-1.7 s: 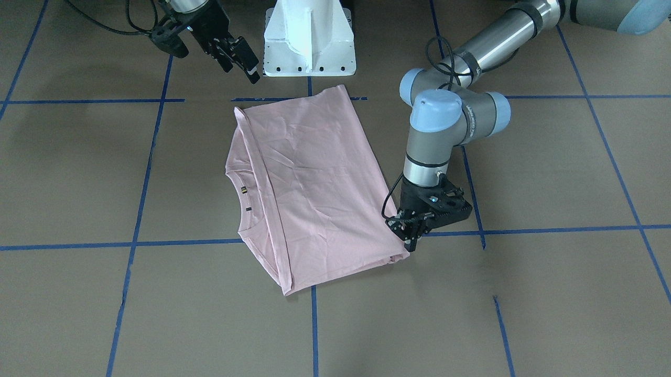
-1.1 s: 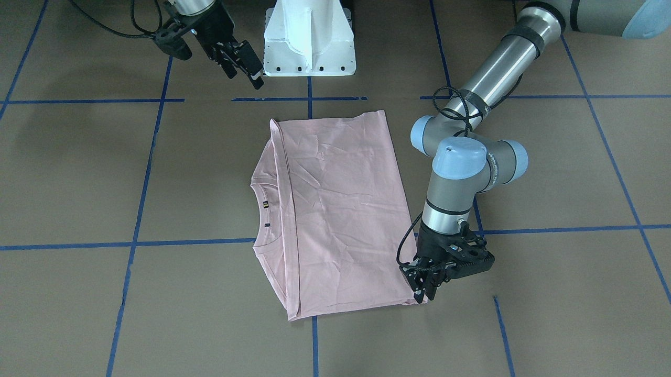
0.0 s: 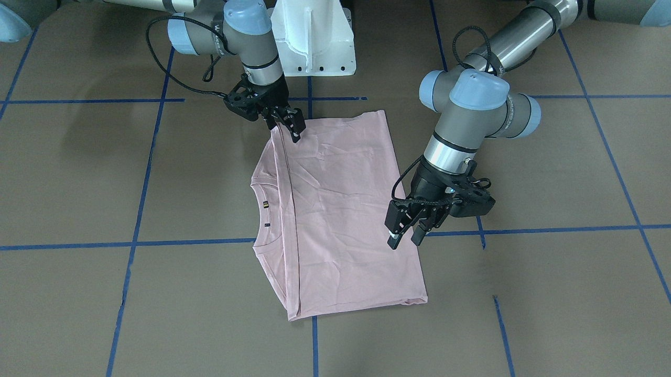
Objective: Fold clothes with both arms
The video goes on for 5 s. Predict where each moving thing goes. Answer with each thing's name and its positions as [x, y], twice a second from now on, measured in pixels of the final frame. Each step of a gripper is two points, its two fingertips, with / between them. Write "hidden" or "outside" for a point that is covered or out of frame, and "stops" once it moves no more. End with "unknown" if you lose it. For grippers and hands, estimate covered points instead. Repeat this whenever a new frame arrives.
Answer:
robot's left gripper: [414, 244]/[392, 247] [411, 242]/[389, 245] [409, 241]/[387, 244] [408, 240]/[386, 243] [408, 231]/[387, 235] [380, 157]/[360, 160] [381, 118]/[363, 125] [383, 109]/[367, 118] [382, 109]/[368, 117] [380, 107]/[367, 114] [376, 109]/[370, 112]
robot's right gripper: [297, 140]/[274, 128] [293, 139]/[273, 128] [287, 141]/[270, 131] [280, 137]/[279, 136] [281, 136]/[279, 135] [278, 129]/[276, 128] [274, 126]/[273, 125] stops

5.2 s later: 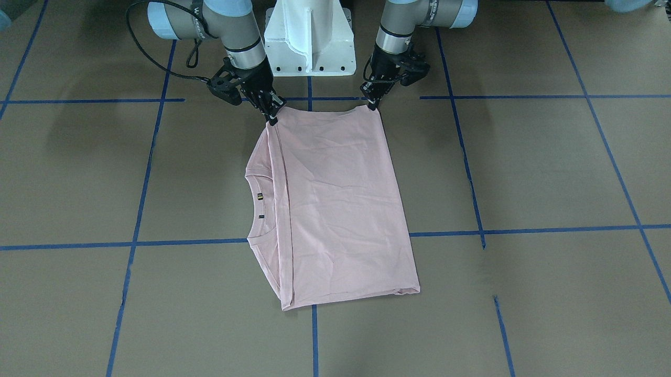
pink t-shirt: [330, 208] [321, 187] [314, 179] [310, 181] [305, 183] [303, 190] [302, 195] stops
robot's left gripper: [372, 110]/[372, 110] [366, 97]/[365, 97] [363, 64]/[363, 65] [347, 77]/[347, 78] [350, 130]/[350, 130] [356, 176]/[356, 176] [380, 215]/[376, 217] [417, 242]/[391, 250] [448, 231]/[414, 233] [585, 213]/[543, 205] outside/[668, 153]
robot's right gripper: [274, 123]/[273, 123] [272, 113]/[270, 112] [264, 63]/[263, 62] [257, 90]/[255, 89] [258, 134]/[257, 133] [259, 183]/[257, 182] [254, 233]/[248, 229] [243, 285]/[217, 269] [180, 276]/[148, 260] [19, 250]/outside outside

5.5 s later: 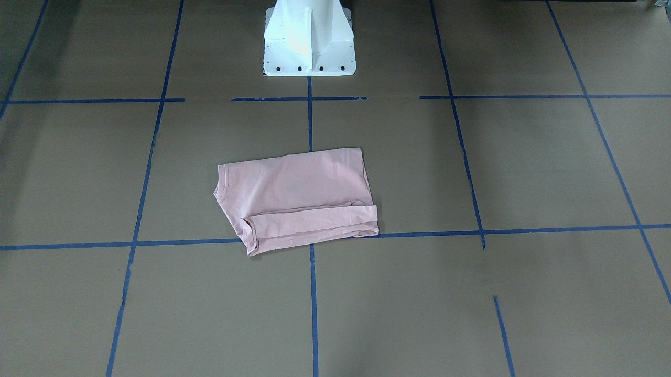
robot's left gripper: outside outside/[668, 102] outside/[668, 103] outside stops

